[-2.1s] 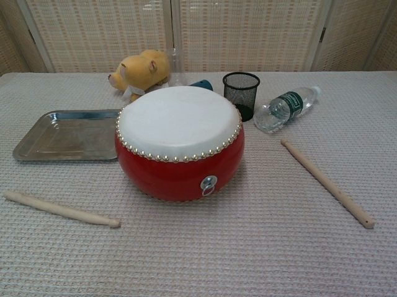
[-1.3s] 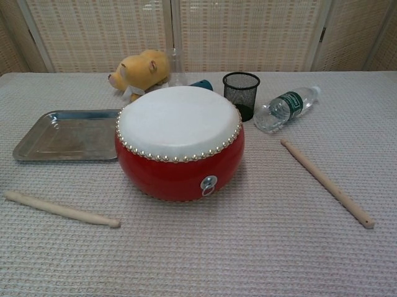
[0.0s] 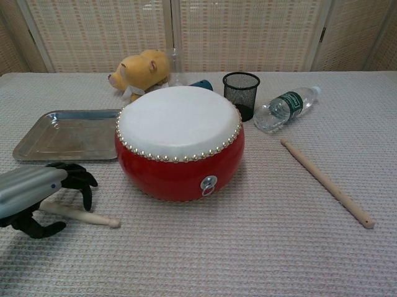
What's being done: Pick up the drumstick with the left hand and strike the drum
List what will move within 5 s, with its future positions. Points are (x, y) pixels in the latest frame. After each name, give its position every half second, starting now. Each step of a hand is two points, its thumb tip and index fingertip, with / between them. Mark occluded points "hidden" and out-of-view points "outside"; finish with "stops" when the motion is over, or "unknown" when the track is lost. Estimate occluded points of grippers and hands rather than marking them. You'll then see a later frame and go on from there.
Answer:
light wooden drumstick: (61, 210) (63, 209) (67, 199) (58, 171) (36, 147) (27, 152) (27, 154) (29, 149) (28, 156) (37, 163) (43, 156)
left robot hand: (65, 225)/(87, 209) (76, 223)/(94, 212) (78, 212)/(91, 203) (59, 178)/(67, 164) (22, 132)/(34, 121) (2, 111)/(28, 118) (9, 121)/(24, 122) (13, 119)/(13, 110) (22, 125)/(29, 112) (38, 129)/(42, 114) (60, 132)/(58, 120)

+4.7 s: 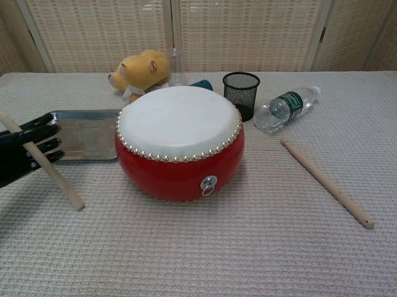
light wooden drumstick: (40, 158) (44, 155) (41, 160) (40, 161) (45, 158) (48, 160) (45, 163) (37, 166) (39, 166) (50, 158) (57, 149)
left robot hand: (51, 129)/(51, 116) (66, 134)/(63, 123) (71, 149)/(67, 133) (76, 157)/(77, 138) (80, 158)/(86, 135) (78, 165)/(76, 140) (82, 182)/(73, 153) (92, 197)/(79, 165) (98, 207)/(84, 176) (102, 215)/(85, 186) (89, 190)/(76, 177)

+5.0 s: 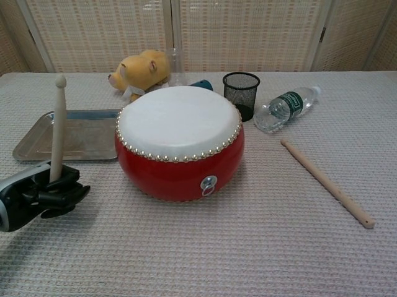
light wooden drumstick: (58, 148) (48, 112) (52, 83) (92, 74) (115, 69) (117, 71) (120, 78) (118, 78) (116, 70) (116, 69) (115, 75)
left robot hand: (89, 188)/(75, 176) (71, 139)/(61, 130) (68, 101)/(62, 95) (103, 93)/(101, 88) (125, 87)/(126, 80) (126, 88)/(126, 82) (130, 93)/(129, 88) (129, 91)/(127, 87) (127, 86)/(127, 79) (126, 86)/(126, 79) (126, 90)/(125, 84)

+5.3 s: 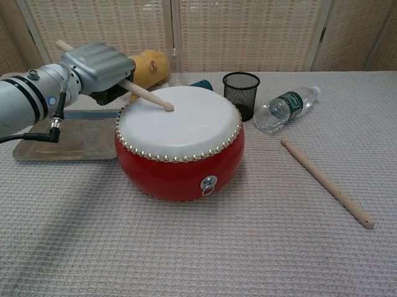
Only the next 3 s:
light wooden drumstick: (115, 79) (92, 58) (86, 96) (95, 110) (98, 113) (100, 125) (101, 132)
left robot hand: (127, 91)/(124, 87) (104, 74)/(104, 67) (91, 110)/(92, 102) (99, 119)/(105, 106) (99, 127)/(115, 100) (100, 129)/(120, 88) (73, 105)/(92, 62)

